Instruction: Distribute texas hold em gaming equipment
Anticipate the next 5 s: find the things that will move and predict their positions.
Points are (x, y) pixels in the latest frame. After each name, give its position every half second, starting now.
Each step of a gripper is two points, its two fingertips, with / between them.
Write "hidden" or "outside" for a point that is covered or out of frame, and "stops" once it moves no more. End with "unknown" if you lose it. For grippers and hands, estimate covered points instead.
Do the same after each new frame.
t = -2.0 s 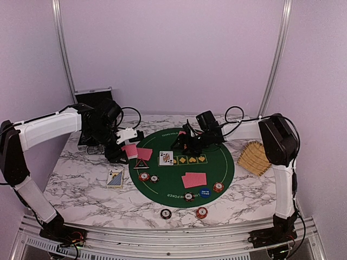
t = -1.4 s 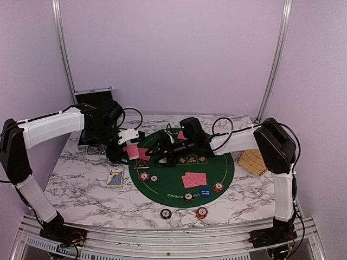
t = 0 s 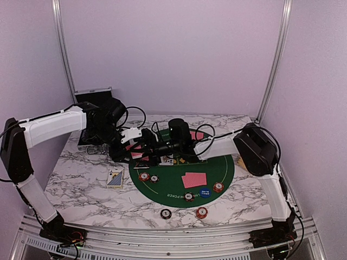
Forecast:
red-backed black number card: (134, 150) (136, 150) (137, 150) (139, 150) (140, 150) (142, 150) (144, 149) (154, 146) hidden hidden hidden
robot's left gripper: (130, 151)/(132, 163) (131, 150)/(133, 163) (131, 151)/(133, 163) (131, 151)/(133, 163) (131, 151)/(133, 163) (130, 151)/(132, 163) (130, 151)/(132, 163) (130, 151)/(132, 163) (129, 151)/(131, 163) (127, 153)/(129, 165) (124, 153)/(126, 165)
robot's right gripper: (131, 150)/(135, 161) (128, 150)/(132, 160) (132, 151)/(136, 158) (137, 149)/(141, 157) (140, 149)/(143, 155) (144, 148)/(145, 150) (148, 150)/(148, 150) (156, 146)/(156, 146) (170, 129)/(170, 129) (174, 142)/(174, 142) (173, 146)/(173, 146)

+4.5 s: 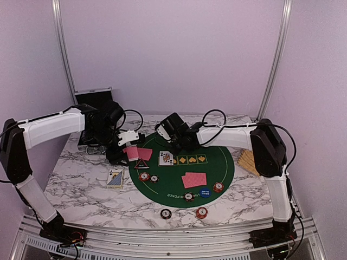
robot's right gripper: (175, 143)/(175, 143) (173, 147)/(173, 147) (169, 159)/(172, 152) (168, 164)/(173, 153) (171, 140)/(180, 136) (162, 149)/(171, 148) (165, 153)/(173, 151) (163, 149)/(173, 149) (142, 148)/(151, 153) (137, 149)/(143, 157) (132, 150)/(137, 159)

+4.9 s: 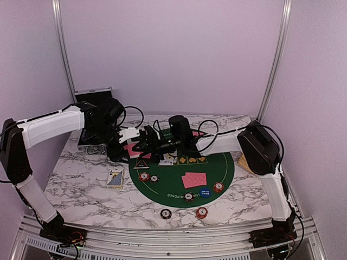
red-backed face card: (132, 149) (134, 151) (135, 151) (136, 151) (138, 152) (140, 151) (140, 150) (148, 145) (164, 138) hidden hidden
robot's right gripper: (133, 150)/(138, 159) (129, 150)/(134, 159) (130, 151)/(134, 159) (136, 150)/(140, 156) (138, 151)/(142, 157) (141, 150)/(143, 154) (145, 149)/(145, 149) (154, 142)/(154, 142) (174, 131)/(174, 131) (176, 141)/(176, 140) (179, 145)/(179, 145)

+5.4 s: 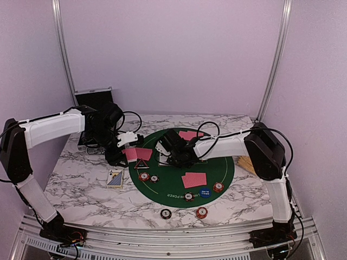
red-backed playing card: (130, 153) (130, 153) (130, 153) (130, 153) (131, 151) (131, 151) (133, 149) (134, 149) (135, 150) (137, 150) (138, 150)
robot's left gripper: (125, 154)/(127, 166) (125, 154)/(127, 166) (125, 154)/(127, 166) (125, 154)/(127, 166) (126, 152)/(128, 164) (127, 152)/(129, 164) (129, 150)/(131, 162) stops
robot's right gripper: (176, 153)/(177, 152) (173, 164)/(179, 153) (172, 141)/(189, 128) (170, 130)/(186, 128) (149, 148)/(160, 155) (140, 147)/(148, 156) (135, 147)/(142, 157) (128, 149)/(134, 159) (128, 150)/(134, 160) (134, 149)/(138, 156) (139, 147)/(142, 154)

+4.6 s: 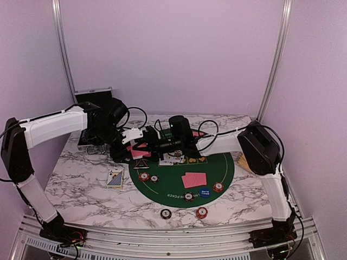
red-backed playing card: (137, 150) (138, 150) (139, 150) (141, 148) (159, 145) (181, 144) (186, 153) (187, 155) stops
robot's right gripper: (134, 148)/(139, 156) (139, 147)/(142, 153) (142, 149)/(143, 150) (146, 146)/(146, 146) (166, 143)/(166, 144) (187, 144)/(187, 144) (191, 152)/(191, 152) (191, 152)/(196, 156) (192, 145)/(204, 150) (154, 140)/(165, 150) (144, 145)/(152, 156)

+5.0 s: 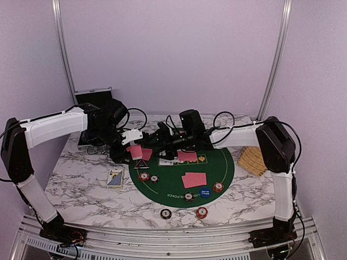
red-backed playing card: (135, 151) (135, 150) (136, 150) (137, 150) (138, 150) (139, 150) (139, 150) (140, 150) (146, 150) (161, 146) (179, 142)
robot's right gripper: (144, 145)/(152, 156) (135, 147)/(142, 157) (130, 148)/(135, 158) (133, 149)/(137, 157) (138, 148)/(142, 154) (142, 149)/(144, 153) (143, 150)/(144, 151) (146, 150)/(146, 150) (155, 150)/(155, 151) (167, 143)/(167, 143) (188, 143)/(188, 143)

